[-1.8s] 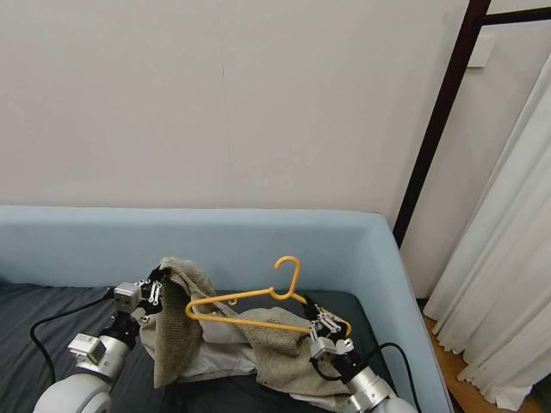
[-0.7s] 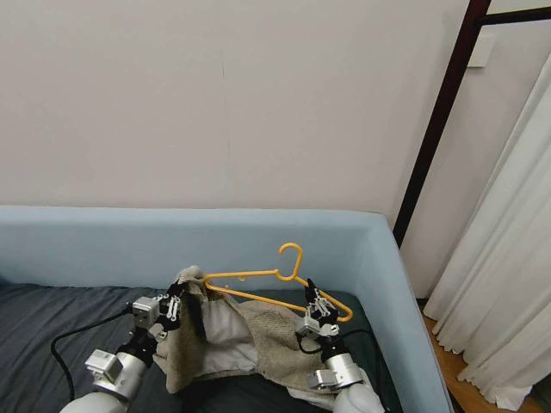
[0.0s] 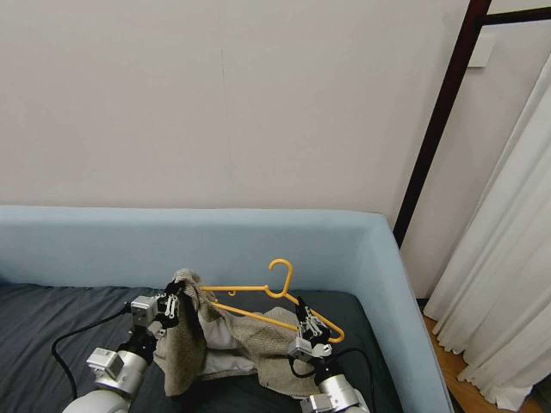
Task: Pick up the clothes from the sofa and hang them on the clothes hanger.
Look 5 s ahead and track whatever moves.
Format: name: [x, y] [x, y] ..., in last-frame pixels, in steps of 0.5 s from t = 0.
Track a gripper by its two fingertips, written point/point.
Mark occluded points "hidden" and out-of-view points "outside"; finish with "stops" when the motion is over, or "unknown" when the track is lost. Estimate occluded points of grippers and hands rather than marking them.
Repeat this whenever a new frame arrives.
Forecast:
yellow clothes hanger: [270, 304] [269, 313] [281, 298] [280, 299] [273, 309] [275, 303] [260, 314] [262, 303] [269, 285] [270, 280] [270, 277]
robot's left gripper: [179, 277]/[180, 278] [174, 268]/[175, 268] [175, 269]/[175, 269] [172, 266]/[172, 266] [169, 262]/[169, 262] [167, 264]/[167, 264] [170, 260]/[170, 260] [175, 264]/[175, 264] [186, 272]/[186, 272] [182, 272]/[182, 272] [186, 278]/[186, 278]
robot's right gripper: [299, 301]/[298, 302] [298, 311]/[297, 312] [305, 302]/[304, 303] [314, 292]/[312, 293] [299, 307]/[297, 308] [313, 290]/[312, 291] [287, 313]/[286, 314] [301, 289]/[300, 290] [298, 275]/[297, 276] [311, 262]/[310, 263] [299, 268]/[298, 269]

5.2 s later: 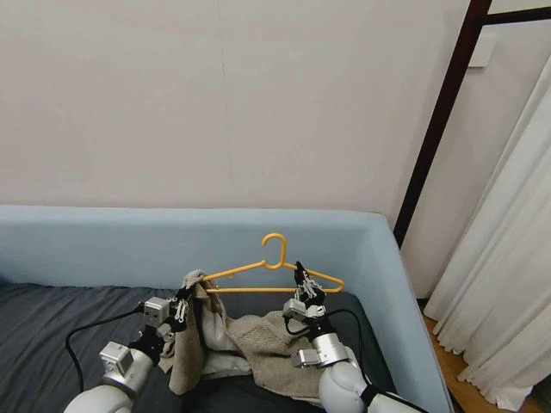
beige knit jacket: [245, 347] [241, 346] [237, 345] [236, 343] [234, 342] [237, 346] [233, 341] [226, 336] [232, 335] [217, 337] [216, 339]
yellow clothes hanger: [269, 275] [260, 284] [251, 292] [246, 297] [250, 299] [248, 301] [245, 287] [243, 273] [246, 268] [232, 271] [232, 272]
robot's left gripper: [191, 285]/[191, 285] [198, 283]/[199, 283] [213, 297]/[214, 297] [218, 309]/[218, 310] [200, 305]/[200, 305] [221, 310]/[222, 310] [218, 316]/[218, 316] [205, 304]/[215, 309] [179, 285]/[207, 301] [167, 262]/[184, 291] [185, 271]/[193, 299]
robot's right gripper: [298, 265]/[297, 266] [284, 279]/[283, 280] [275, 283]/[274, 284] [270, 292]/[269, 293] [275, 297]/[274, 298] [272, 295]/[271, 296] [269, 279]/[267, 280] [266, 266]/[265, 267] [270, 260]/[269, 261] [256, 259]/[254, 260] [256, 261]/[255, 261]

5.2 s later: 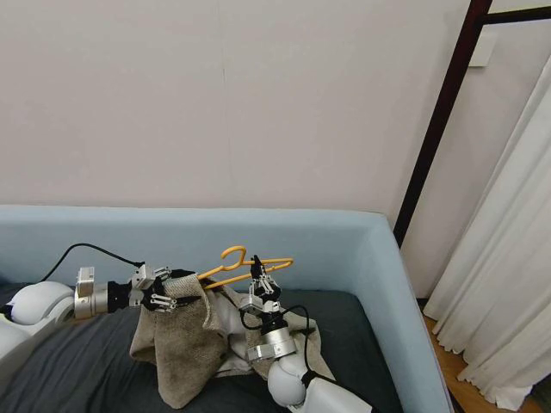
beige knit jacket: [216, 340] [217, 340] [217, 338] [222, 333] [228, 328] stops
yellow clothes hanger: [232, 272] [231, 268] [231, 261] [230, 251] [228, 240] [228, 238] [229, 236] stops
robot's left gripper: [192, 274]/[197, 297] [196, 281]/[197, 287] [200, 280]/[200, 282] [198, 265]/[198, 267] [197, 258]/[198, 259] [197, 255]/[197, 257] stops
robot's right gripper: [256, 259]/[254, 260] [252, 255]/[250, 256] [257, 249]/[250, 252] [241, 287]/[221, 309] [266, 316]/[243, 334] [260, 329]/[244, 349] [255, 342]/[238, 365] [259, 345]/[242, 367] [257, 332]/[241, 350] [268, 337]/[254, 355] [273, 345]/[260, 363]

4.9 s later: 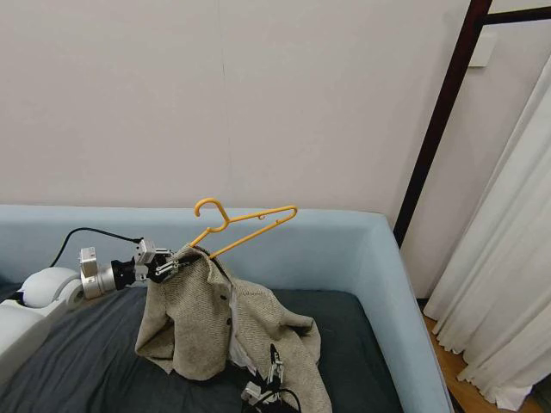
beige knit jacket: [229, 326] [227, 324] [226, 323] [226, 322] [227, 317] [228, 310] [234, 297] [236, 293] [240, 287] [243, 283] [245, 288]
yellow clothes hanger: [226, 234] [224, 233] [223, 232] [222, 233] [224, 234] [226, 235] [226, 234] [227, 230] [230, 233] [235, 232] [241, 230]
robot's left gripper: [197, 253]/[197, 255] [193, 252]/[194, 254] [194, 252]/[194, 254] [193, 253]/[194, 255] [193, 254]/[194, 256] [196, 256]/[196, 258] [195, 255]/[195, 257] [196, 250]/[197, 252] [197, 255]/[198, 257] [200, 251]/[201, 253] [210, 248]/[211, 250]
robot's right gripper: [272, 347]/[259, 365] [282, 332]/[269, 348] [282, 323]/[266, 337] [264, 332]/[258, 339] [260, 333]/[260, 334] [288, 264]/[288, 264] [310, 228]/[309, 228] [315, 224]/[314, 224] [322, 205]/[322, 205] [312, 192]/[312, 192] [279, 237]/[279, 238]

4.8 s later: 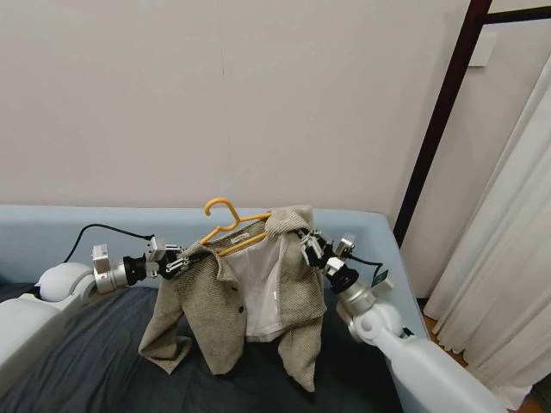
beige knit jacket: [242, 290] [249, 284] [252, 279] [251, 277] [246, 277] [243, 287] [244, 311] [246, 327] [249, 329] [251, 331] [254, 324]
yellow clothes hanger: [239, 231] [244, 228] [246, 226] [242, 223] [238, 224] [238, 235] [244, 258] [252, 274] [257, 275] [263, 281] [269, 275]
robot's left gripper: [207, 250]/[208, 252] [212, 243]/[212, 245] [211, 238]/[212, 240] [210, 245]/[211, 246] [203, 237]/[204, 239] [201, 254]/[202, 256] [207, 274]/[208, 276] [217, 281]/[217, 283] [221, 282]/[221, 284] [230, 286]/[230, 288] [232, 272]/[232, 277]
robot's right gripper: [290, 219]/[290, 219] [271, 262]/[271, 262] [271, 282]/[271, 283] [263, 271]/[259, 277] [273, 301]/[270, 335] [316, 217]/[300, 247] [317, 242]/[308, 278] [308, 257]/[302, 293] [301, 266]/[300, 291] [291, 282]/[291, 288] [295, 284]/[295, 288]

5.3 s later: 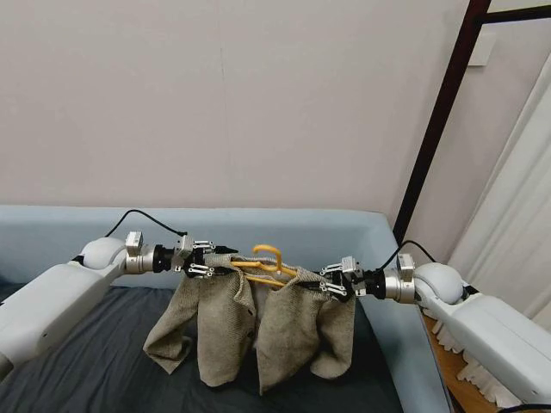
beige knit jacket: [256, 320] [260, 299] [273, 266] [279, 269] [276, 275] [276, 279] [274, 282] [272, 283] [267, 282] [268, 281] [274, 281]
yellow clothes hanger: [273, 272] [277, 244] [284, 216] [281, 213] [279, 217] [278, 222] [274, 230] stops
robot's left gripper: [235, 252]/[235, 268] [235, 221]/[239, 255] [189, 185]/[216, 201] [212, 230]/[242, 243] [227, 230]/[244, 237] [243, 226]/[244, 226] [263, 218]/[263, 218] [263, 216]/[263, 216] [250, 248]/[251, 248] [230, 232]/[230, 232] [261, 231]/[261, 231]
robot's right gripper: [299, 278]/[299, 281] [306, 246]/[305, 248] [310, 221]/[308, 223] [307, 219]/[305, 222] [306, 223]/[304, 225] [305, 224]/[303, 226] [300, 234]/[298, 236] [299, 242]/[298, 245] [297, 232]/[295, 234] [302, 231]/[300, 233] [297, 236]/[295, 238]

